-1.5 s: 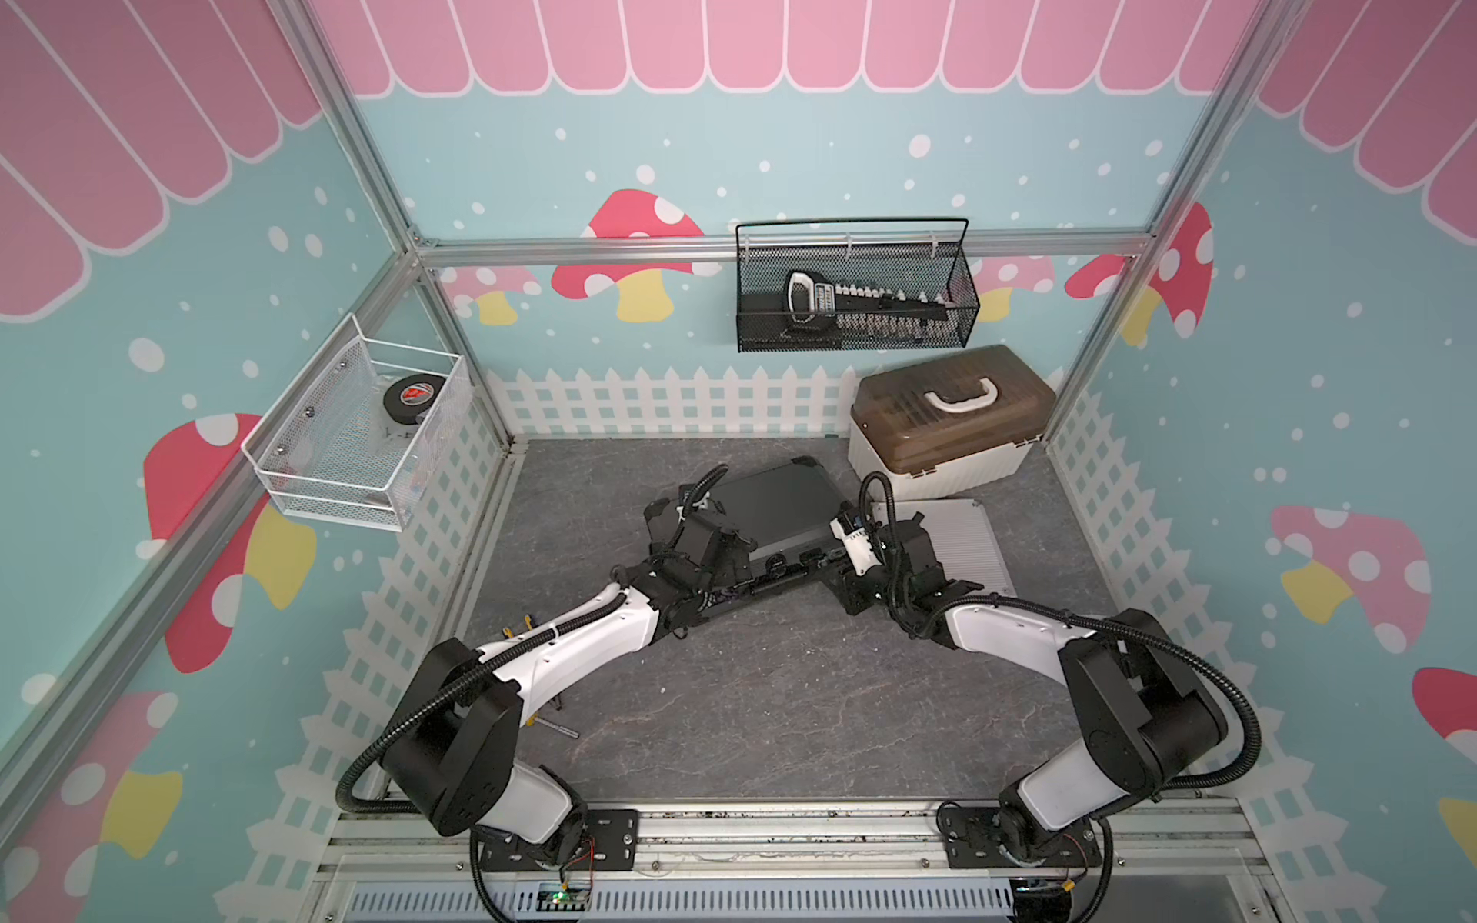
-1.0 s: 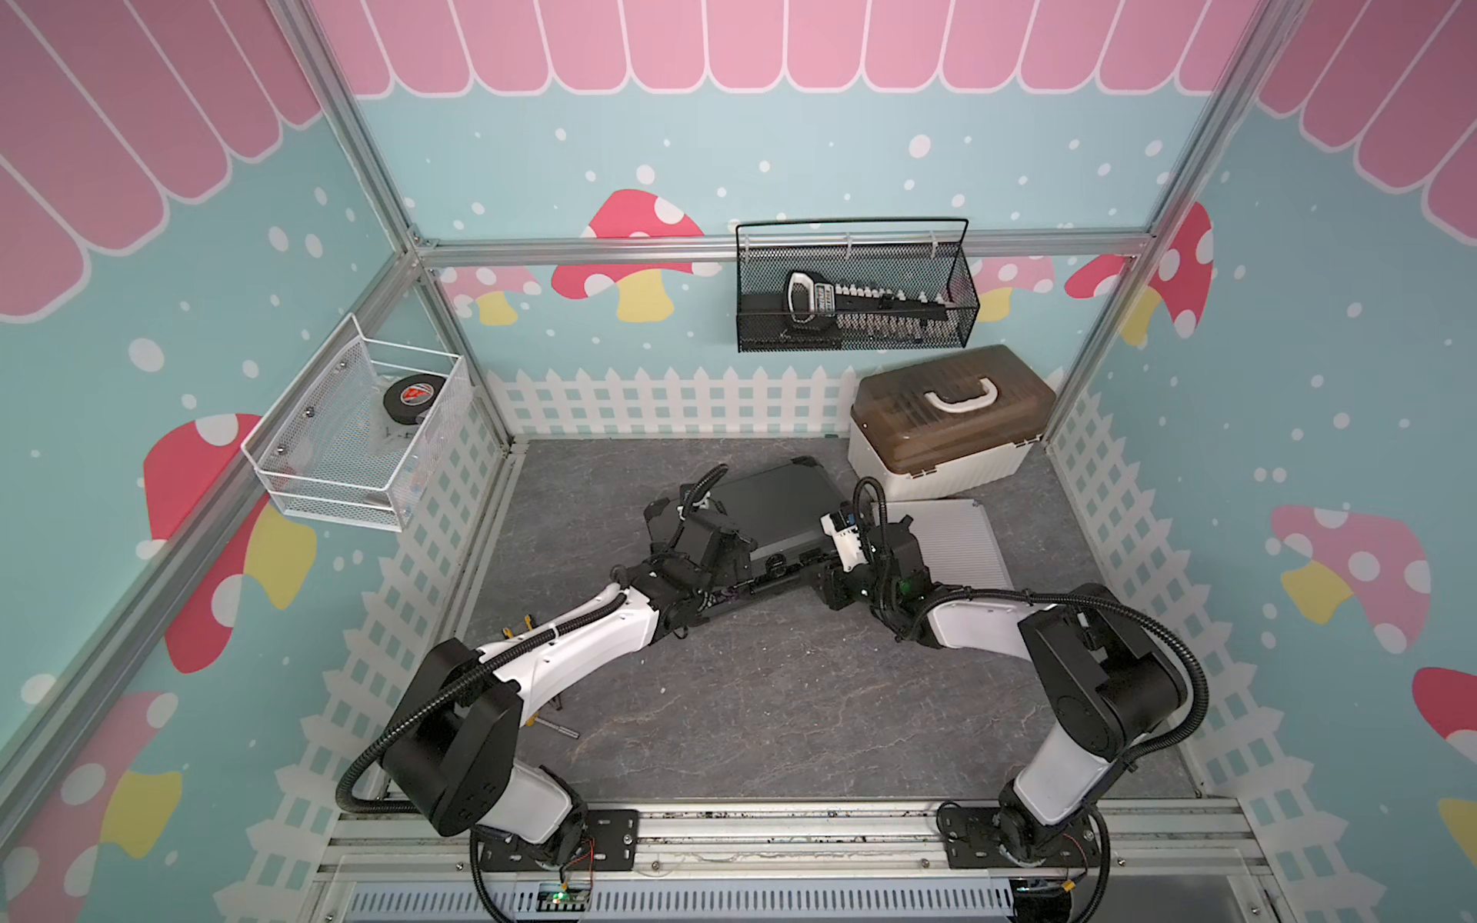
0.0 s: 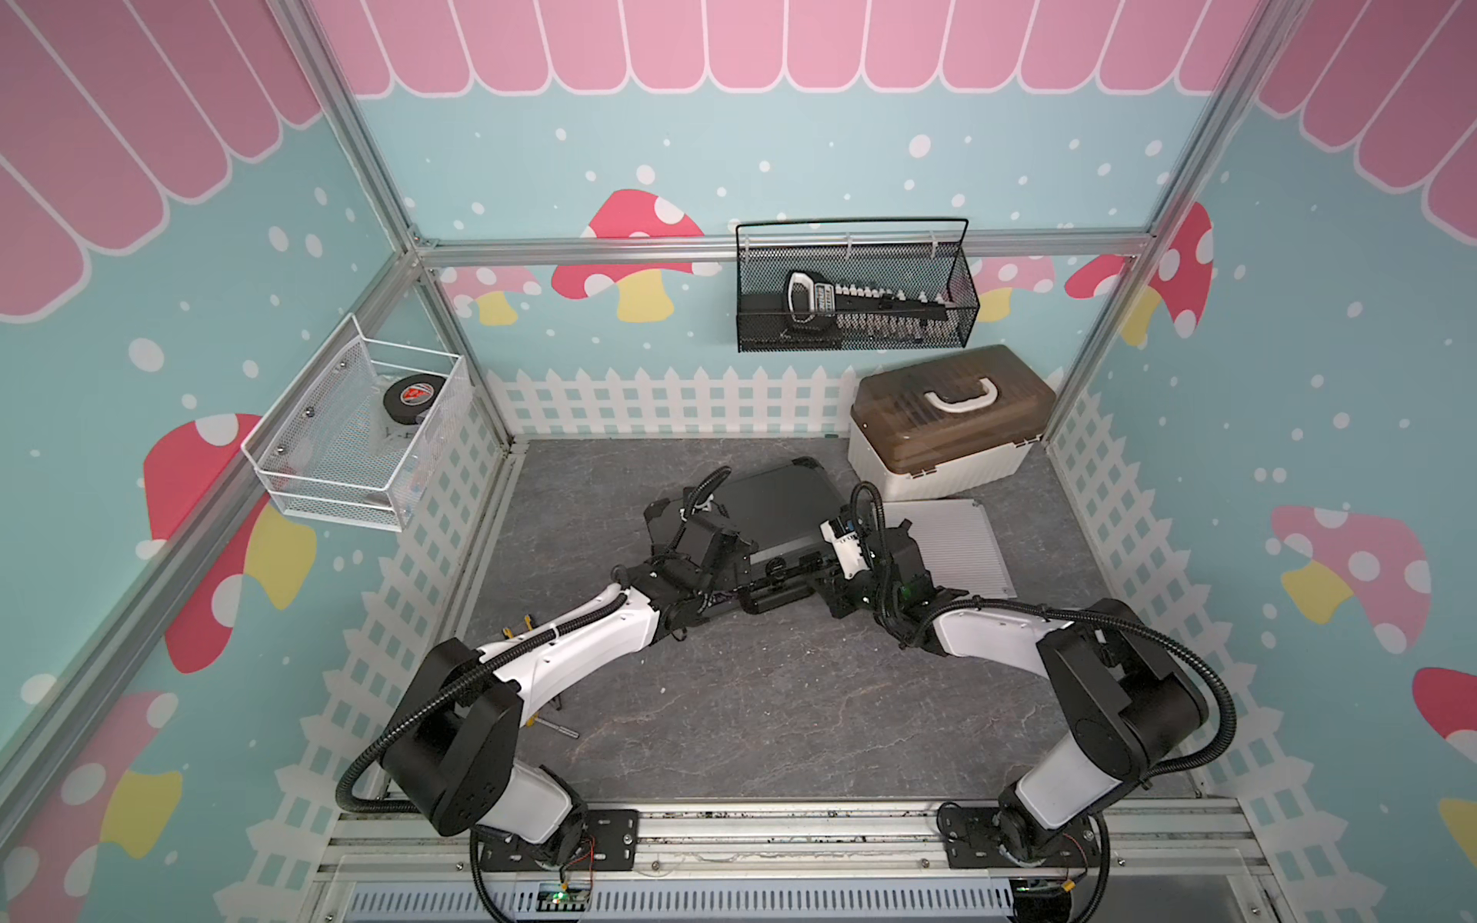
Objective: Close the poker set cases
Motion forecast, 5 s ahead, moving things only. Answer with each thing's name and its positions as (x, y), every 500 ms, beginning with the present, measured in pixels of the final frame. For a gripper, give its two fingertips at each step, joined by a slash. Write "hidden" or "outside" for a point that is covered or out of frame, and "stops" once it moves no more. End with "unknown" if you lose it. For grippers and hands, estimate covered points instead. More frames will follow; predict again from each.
robot's right gripper: (808, 578)/(815, 576) (812, 584)/(818, 582) (798, 602)/(811, 595) (789, 581)/(807, 572) (795, 515)/(827, 505) (824, 500)/(857, 494) (829, 506)/(860, 503) (829, 511)/(860, 508) (830, 516)/(860, 513) (822, 530)/(850, 527) (818, 530)/(849, 524)

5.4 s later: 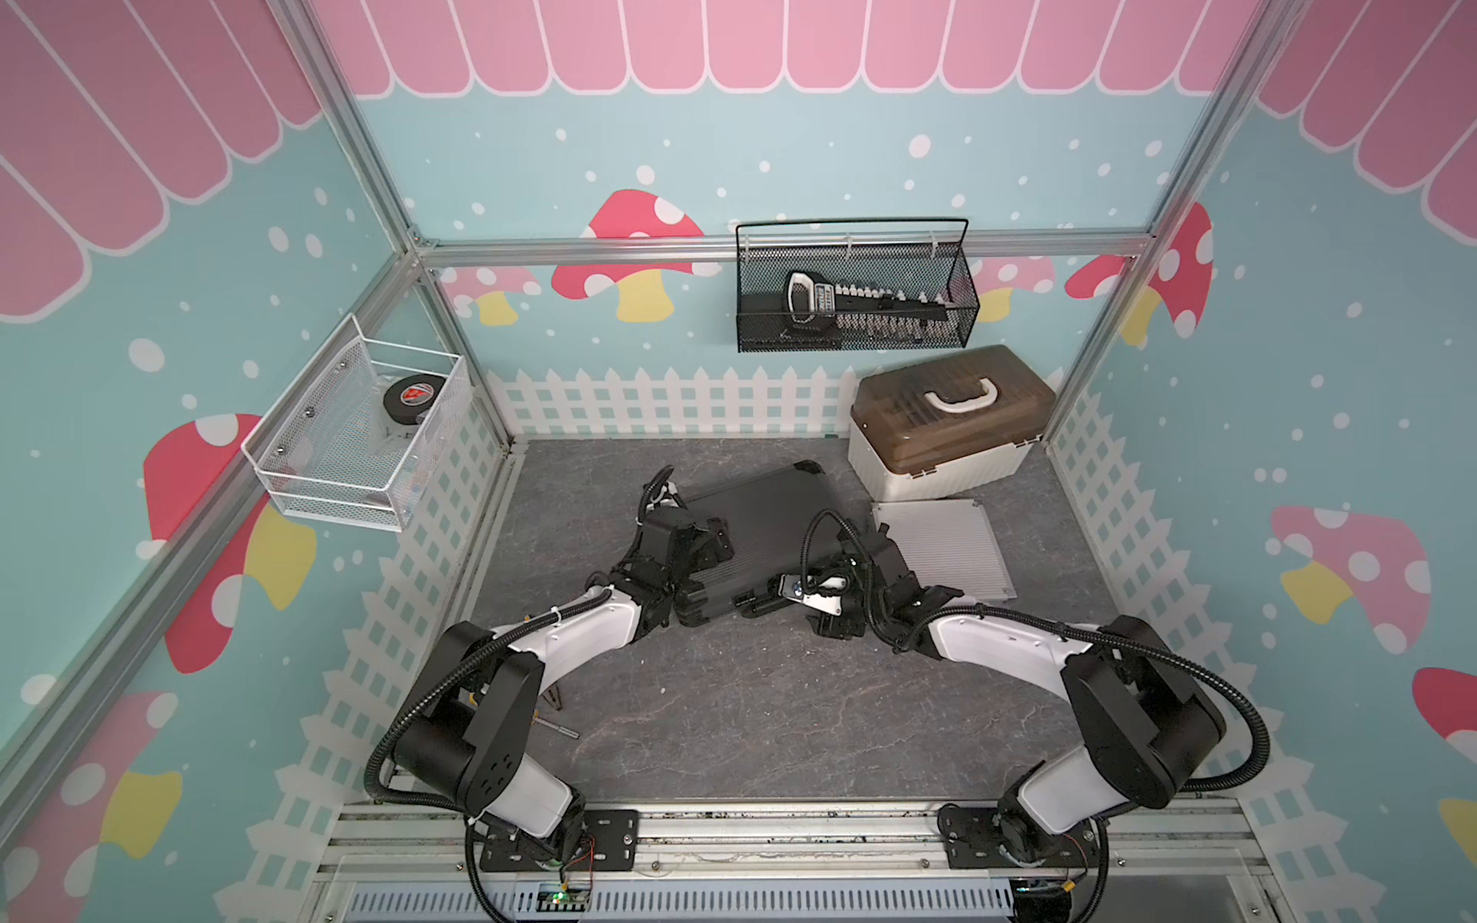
robot's left gripper: (675, 539)/(724, 526) (675, 539)/(724, 526) (675, 540)/(724, 526) (675, 540)/(723, 526) (674, 541)/(723, 528) (673, 542)/(722, 529) (670, 544)/(720, 531) (665, 549)/(715, 536) (655, 571)/(706, 557) (655, 571)/(706, 557) (645, 565)/(698, 554)
robot's right gripper: (790, 580)/(814, 551) (809, 616)/(822, 574) (780, 592)/(791, 549) (776, 608)/(783, 563) (770, 597)/(778, 556) (769, 594)/(773, 558) (770, 591)/(769, 563) (771, 586)/(769, 565) (765, 570)/(765, 564) (770, 526)/(779, 508) (813, 559)/(832, 545)

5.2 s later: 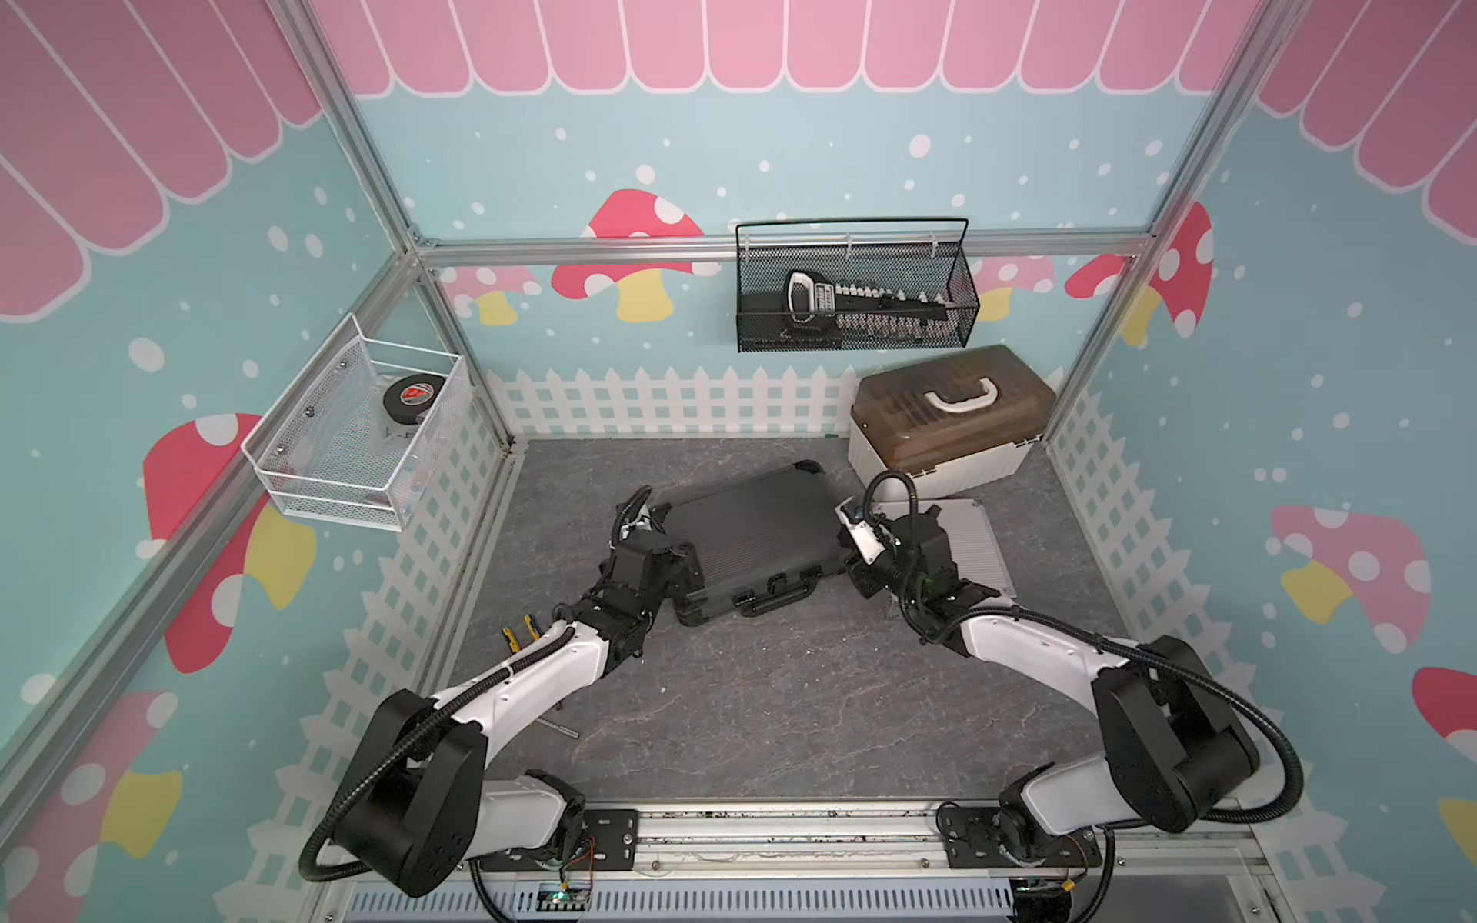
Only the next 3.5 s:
robot's left gripper: (635, 559)/(689, 548) (596, 544)/(655, 530) (561, 559)/(619, 539) (535, 561)/(594, 542) (547, 554)/(602, 541) stops
robot's right gripper: (838, 548)/(861, 534) (935, 544)/(966, 539) (956, 560)/(987, 560) (948, 555)/(1004, 558) stops

